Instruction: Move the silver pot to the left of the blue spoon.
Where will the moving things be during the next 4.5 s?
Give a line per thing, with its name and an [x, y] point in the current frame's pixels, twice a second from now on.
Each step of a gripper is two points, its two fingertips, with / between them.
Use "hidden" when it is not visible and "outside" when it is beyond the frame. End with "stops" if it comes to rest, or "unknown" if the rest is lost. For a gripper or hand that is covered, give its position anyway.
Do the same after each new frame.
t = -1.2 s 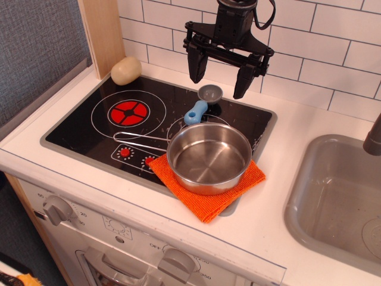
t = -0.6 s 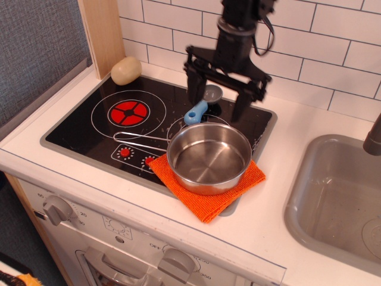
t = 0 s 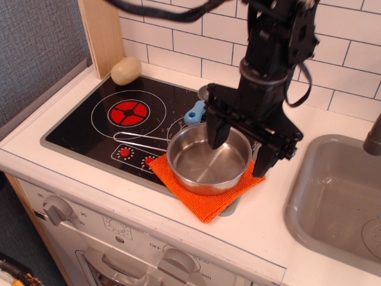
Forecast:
silver pot: [206, 157] [206, 157] [206, 157] [201, 152] [190, 96] [175, 74] [157, 83] [145, 92] [154, 96] [154, 96]
black robot gripper: [214, 148]/[257, 177] [205, 178]/[244, 208] [218, 181]/[236, 197] [221, 170]/[231, 180] [214, 107]/[222, 115] [198, 82]/[206, 89] [179, 91]/[187, 98] [167, 100]/[177, 107] [170, 89]/[195, 101] [161, 75]/[197, 91]

